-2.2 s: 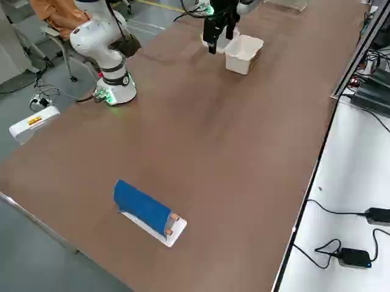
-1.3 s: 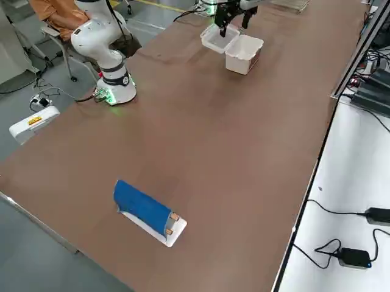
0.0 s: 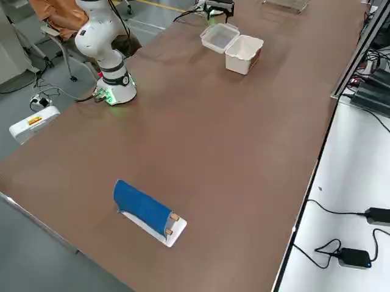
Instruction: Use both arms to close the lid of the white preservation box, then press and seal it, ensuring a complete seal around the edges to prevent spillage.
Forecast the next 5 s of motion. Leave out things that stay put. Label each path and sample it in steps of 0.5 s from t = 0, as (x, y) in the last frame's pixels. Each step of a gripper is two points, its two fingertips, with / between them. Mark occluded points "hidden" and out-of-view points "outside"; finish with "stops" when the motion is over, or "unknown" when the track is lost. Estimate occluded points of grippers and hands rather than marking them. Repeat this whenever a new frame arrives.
translucent white box lid: (220, 38) (220, 38) (220, 38) (220, 38) (220, 38) (221, 38) (221, 38) (221, 38) (225, 35) (229, 33) (232, 30)
left gripper: (208, 20)/(226, 23) (200, 21)/(218, 24) (201, 26)/(216, 28) (202, 30)/(214, 33) (205, 32)/(213, 34) (207, 32)/(213, 34) (208, 32)/(212, 33) (210, 32)/(211, 33) (219, 28)/(220, 28) (227, 23)/(229, 24) (236, 18)/(238, 19)

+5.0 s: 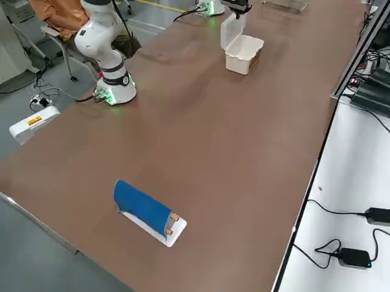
translucent white box lid: (232, 30) (235, 34) (241, 39) (246, 42) (246, 43) stops
left gripper: (236, 18)/(238, 19) (246, 26)/(248, 26) (256, 32)/(258, 33) (260, 35)/(263, 36) (256, 34)/(258, 36) (252, 34)/(254, 35) (252, 38)/(253, 39) (252, 42)/(254, 42) stops
right gripper: outside outside outside outside outside (258, 13)/(275, 18) (254, 19)/(270, 23) (250, 25)/(266, 28) (249, 27)/(264, 30) (248, 28)/(263, 32) (247, 30)/(263, 34)

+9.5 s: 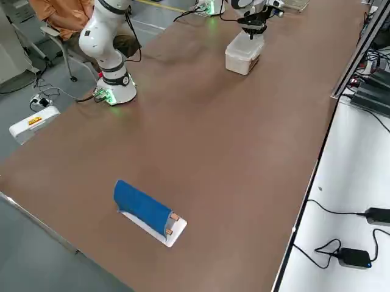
left gripper: (250, 40)/(252, 40) (252, 39)/(254, 39) (255, 38)/(256, 38) (253, 43)/(255, 43) (247, 53)/(250, 53) (238, 63)/(242, 64) (236, 65)/(239, 66) stops
right gripper: (247, 30)/(263, 34) (248, 27)/(264, 31) (249, 24)/(265, 28) (249, 22)/(264, 26) (248, 23)/(260, 27) (245, 29)/(255, 31) (245, 31)/(253, 34) (245, 33)/(252, 35) stops

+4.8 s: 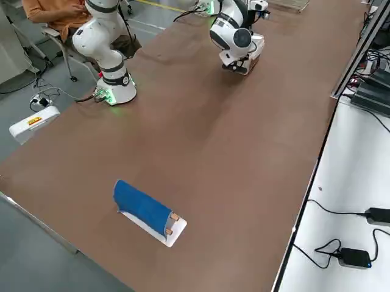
left gripper: (235, 65)/(238, 66) (235, 65)/(238, 66) (235, 65)/(238, 66) (235, 65)/(238, 66) (235, 65)/(238, 66) (235, 64)/(238, 65) (238, 60)/(243, 61) (243, 54)/(250, 55) (249, 48)/(257, 48) (261, 45)/(272, 44) (264, 47)/(281, 46)

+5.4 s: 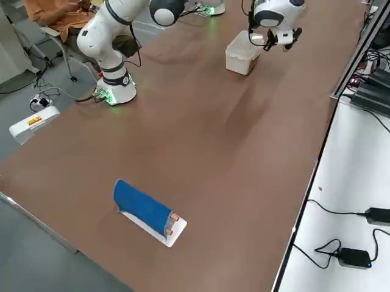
left gripper: (266, 50)/(286, 49) (262, 53)/(282, 52) (259, 55)/(279, 54) (259, 54)/(279, 54) (258, 54)/(279, 54) (258, 54)/(278, 54) (258, 54)/(277, 55) (258, 54)/(277, 55) (259, 53)/(278, 54) (263, 52)/(282, 52) (268, 50)/(286, 50)

